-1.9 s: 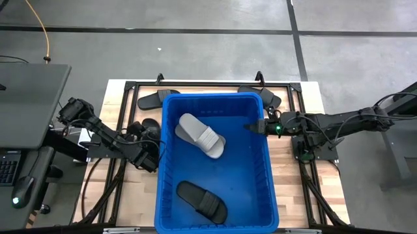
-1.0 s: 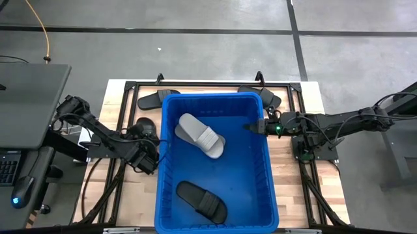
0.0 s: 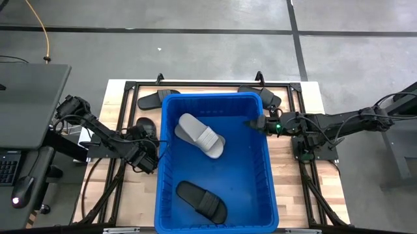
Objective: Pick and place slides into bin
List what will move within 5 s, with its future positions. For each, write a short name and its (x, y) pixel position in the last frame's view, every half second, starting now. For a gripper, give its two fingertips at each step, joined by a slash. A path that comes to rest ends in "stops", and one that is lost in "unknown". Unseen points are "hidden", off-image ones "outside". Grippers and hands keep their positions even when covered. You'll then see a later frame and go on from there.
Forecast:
black slide sandal: (147, 141) (147, 141) (146, 141) (146, 141) (146, 144) (145, 160) (132, 192) (102, 210) (119, 196) (153, 171) (182, 172)
robot's left gripper: (149, 134)/(154, 143) (148, 132)/(152, 140) (148, 130)/(153, 137) (144, 125)/(148, 131) (150, 133)/(150, 133) (149, 151)/(148, 151) (142, 181)/(142, 181) (119, 200)/(119, 200) (133, 182)/(133, 182) (163, 157)/(163, 157) (192, 163)/(192, 163)
robot's right gripper: (242, 124)/(245, 127) (242, 121)/(246, 124) (242, 124)/(245, 126) (242, 130)/(245, 132) (243, 131)/(246, 132) (243, 131)/(247, 131) (242, 139)/(244, 138) (244, 149)/(244, 150) (258, 159)/(253, 163) (260, 141)/(251, 146) (239, 151)/(235, 156)

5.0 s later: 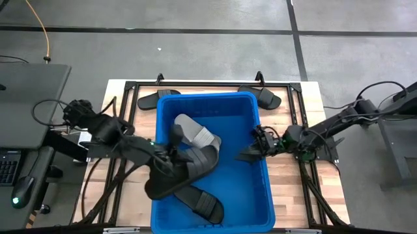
black slide sandal: (182, 172) (188, 174) (194, 175) (193, 169) (200, 164) (205, 165) (200, 180) (205, 183) (197, 188) (197, 196) (200, 200)
robot's left gripper: (192, 163)/(192, 163) (205, 166)/(205, 166) (207, 163)/(207, 163) (204, 162)/(204, 163) (187, 137)/(183, 149) (167, 104)/(169, 118) (157, 94)/(160, 107) (153, 90)/(155, 103) (155, 97)/(156, 110) stops
robot's right gripper: (239, 151)/(235, 156) (230, 155)/(227, 162) (219, 166)/(218, 169) (217, 165)/(217, 166) (222, 164)/(222, 164) (225, 162)/(225, 162) (211, 181)/(212, 181) (218, 184)/(218, 184) (204, 189)/(205, 189) (206, 198)/(206, 198) (215, 201)/(215, 201)

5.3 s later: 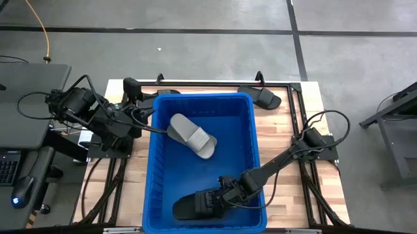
black slide sandal: (204, 203) (206, 203) (208, 202) (210, 201) (211, 200) (212, 198) (214, 199) (215, 201) stops
robot's left gripper: (156, 97)/(155, 109) (156, 98)/(155, 110) (156, 99)/(155, 111) (157, 100)/(155, 112) (157, 100)/(155, 112) (157, 101)/(155, 113) (157, 102)/(155, 114) (158, 102)/(155, 115) (158, 105)/(155, 117) (158, 105)/(155, 117) (168, 119)/(163, 131)
robot's right gripper: (218, 208)/(221, 208) (221, 205)/(229, 205) (222, 202)/(234, 200) (217, 199)/(229, 199) (223, 200)/(238, 198) (217, 195)/(232, 193) (226, 205)/(243, 203) (219, 205)/(235, 202) (225, 203)/(241, 199) (221, 171)/(238, 167) (210, 127)/(225, 128)

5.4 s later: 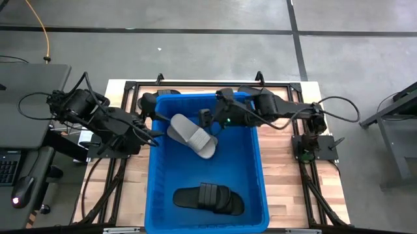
black slide sandal: (259, 98) (259, 98) (259, 98) (259, 98) (259, 98) (259, 98) (259, 98) (259, 98) (259, 97) (259, 96) (265, 83)
robot's left gripper: (169, 122)/(164, 134) (167, 121)/(162, 133) (166, 121)/(161, 133) (170, 122)/(166, 135) (183, 105)/(182, 118) (169, 83)/(171, 92) (157, 69)/(161, 76) stops
robot's right gripper: (198, 114)/(212, 112) (180, 105)/(189, 101) (219, 83)/(225, 82) (254, 91)/(259, 98) (262, 99)/(266, 108) (269, 93)/(272, 103) (269, 95)/(274, 105) (266, 93)/(272, 103) (262, 95)/(265, 99) (264, 94)/(264, 94) (272, 81)/(272, 81)

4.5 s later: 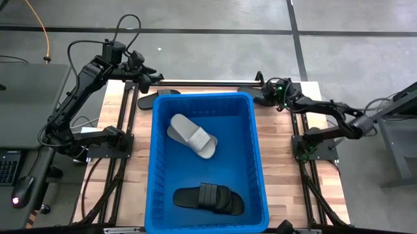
black slide sandal: (259, 96) (265, 83) (265, 77) (247, 97) (228, 117) (219, 134) (215, 149) (211, 164) stops
robot's left gripper: (156, 72)/(160, 78) (156, 71)/(160, 78) (156, 71)/(160, 77) (154, 70)/(159, 76) (155, 71)/(159, 78) (150, 69)/(155, 76) (148, 69)/(153, 76) (146, 69)/(151, 76) (143, 67)/(148, 75) stops
robot's right gripper: (264, 94)/(264, 94) (272, 81)/(272, 81) (278, 71)/(278, 71) (267, 76)/(267, 76) (243, 102)/(243, 102) (216, 139)/(216, 139) (209, 162)/(209, 162) (206, 162)/(206, 162) (212, 163)/(212, 163) (211, 162)/(211, 162) (212, 163)/(217, 163)

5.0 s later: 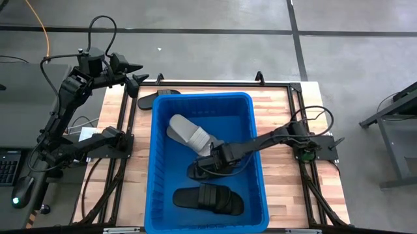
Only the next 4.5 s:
robot's left gripper: (143, 67)/(148, 75) (143, 67)/(148, 75) (143, 66)/(148, 75) (143, 67)/(148, 75) (145, 70)/(150, 79) (142, 68)/(147, 77) (155, 71)/(159, 77) (156, 62)/(161, 64) (154, 72)/(158, 72) (146, 85)/(150, 82)
robot's right gripper: (212, 163)/(217, 163) (210, 174)/(219, 174) (210, 170)/(222, 168) (209, 168)/(223, 165) (207, 166)/(220, 161) (208, 161)/(222, 156) (220, 131)/(233, 125) (236, 105)/(250, 99) (234, 106)/(247, 99) (234, 109)/(246, 101)

